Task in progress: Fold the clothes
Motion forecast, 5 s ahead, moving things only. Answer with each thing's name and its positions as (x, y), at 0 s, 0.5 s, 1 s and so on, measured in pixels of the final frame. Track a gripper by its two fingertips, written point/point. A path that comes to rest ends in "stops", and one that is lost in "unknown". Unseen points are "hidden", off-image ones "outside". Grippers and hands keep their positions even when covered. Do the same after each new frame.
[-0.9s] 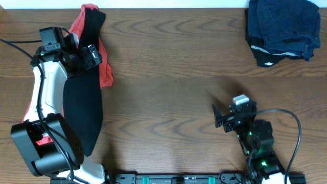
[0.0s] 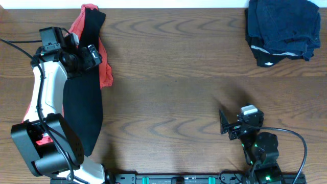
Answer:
robot's left gripper: (81, 66)/(101, 56) (81, 66)/(101, 56) (81, 66)/(101, 56) (81, 66)/(101, 56) (81, 66)/(101, 56) (88, 55)/(109, 48) (90, 76)/(114, 73) (87, 95)/(113, 93) (84, 100)/(111, 98) (84, 102)/(111, 100) (84, 104)/(111, 102)
robot's right gripper: (220, 111)/(245, 104) (226, 107)/(253, 100) (231, 105)/(259, 100) stops

